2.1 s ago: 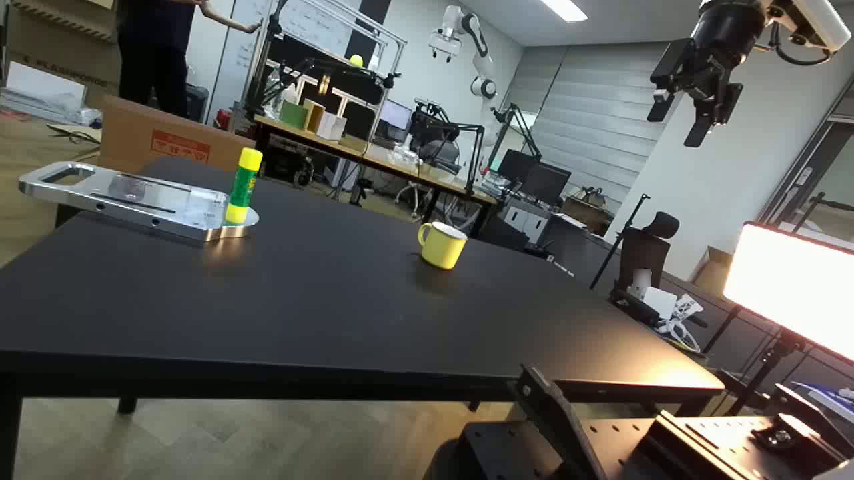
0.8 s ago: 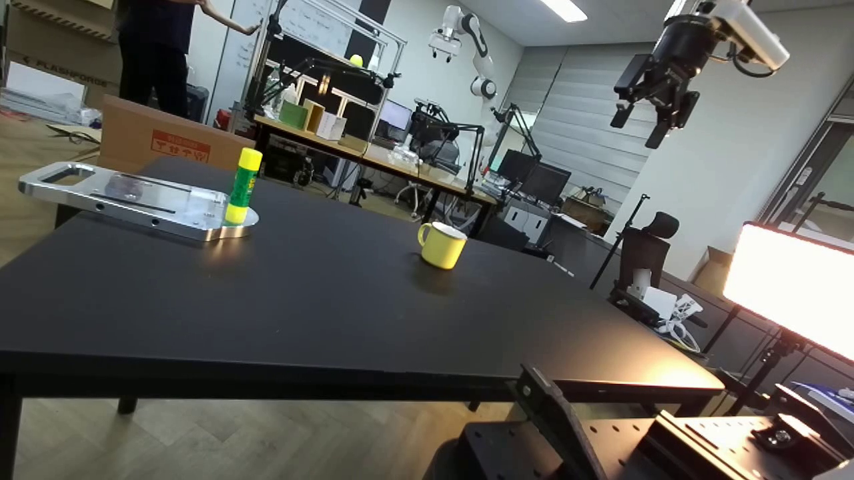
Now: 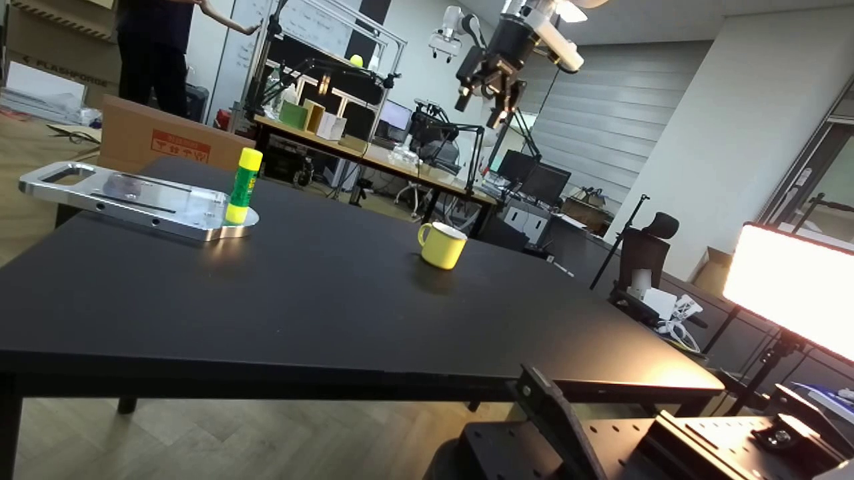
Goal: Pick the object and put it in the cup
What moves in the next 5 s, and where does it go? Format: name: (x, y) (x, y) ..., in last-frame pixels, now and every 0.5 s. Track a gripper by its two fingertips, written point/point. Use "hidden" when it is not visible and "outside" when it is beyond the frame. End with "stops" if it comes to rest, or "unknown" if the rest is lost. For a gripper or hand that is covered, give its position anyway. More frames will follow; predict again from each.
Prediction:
gripper: (490, 127)/(461, 111) (425, 96)/(399, 76) (428, 98)/(401, 79) (406, 100)/(381, 89) (333, 105)/(311, 101) (317, 112)/(297, 109) (317, 112)/(297, 108) (316, 117)/(297, 116) (296, 130)/(282, 133) (276, 140)/(266, 146) (267, 145)/(259, 158)

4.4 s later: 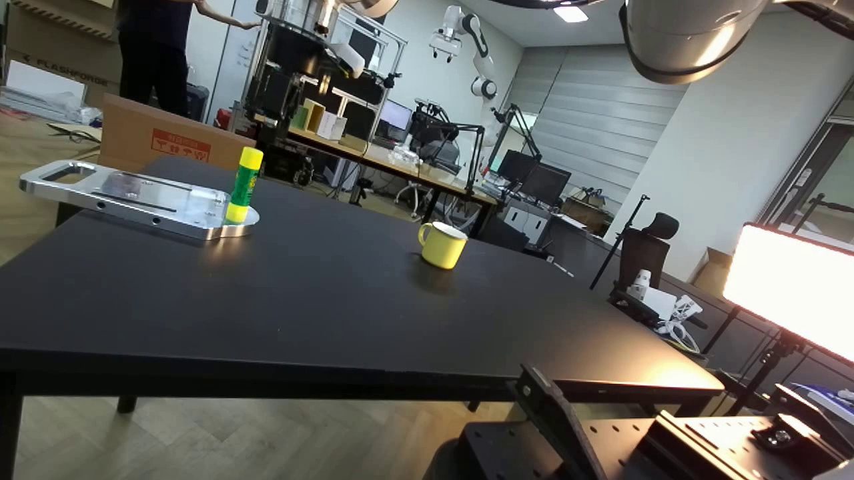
green and yellow glue stick: (243, 185) (243, 185) (243, 185) (243, 185) (248, 181) (286, 154) (341, 146) (387, 154) (407, 162) (409, 164) (413, 167)
gripper: (278, 137)/(267, 143) (270, 145)/(262, 157) (256, 147)/(249, 161) (251, 164)/(246, 175) (254, 170)/(252, 176) (287, 142)/(284, 146) (346, 136)/(343, 140) (401, 146)/(396, 149) (414, 156)/(409, 157) stops

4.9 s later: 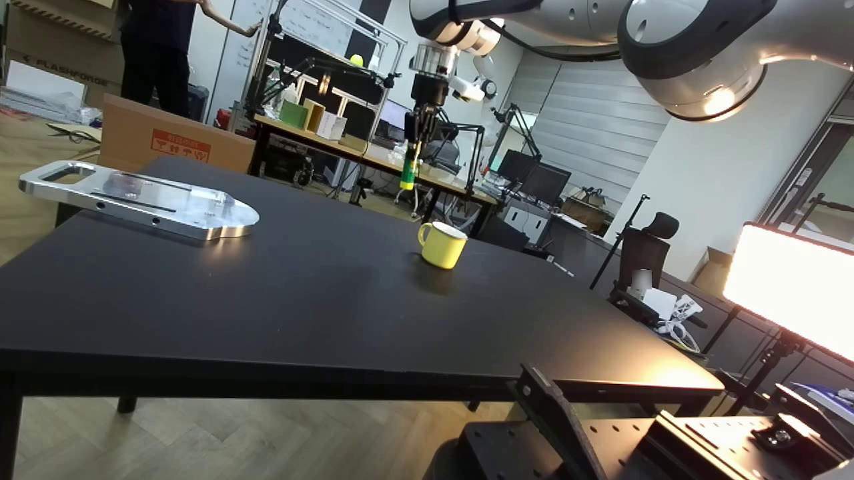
green and yellow glue stick: (411, 165) (419, 172) (426, 179) (431, 184) (432, 186) (437, 189) (442, 194) (445, 203) (445, 214) (440, 229) (440, 239)
gripper: (416, 158)/(410, 159) (425, 162)/(419, 163) (436, 174)/(430, 175) (436, 177)/(430, 178) (436, 178)/(430, 179) (436, 180)/(431, 181) (453, 187)/(448, 189) (460, 192)/(456, 193) (449, 203)/(445, 205) (444, 214)/(440, 216) (444, 206)/(437, 211)

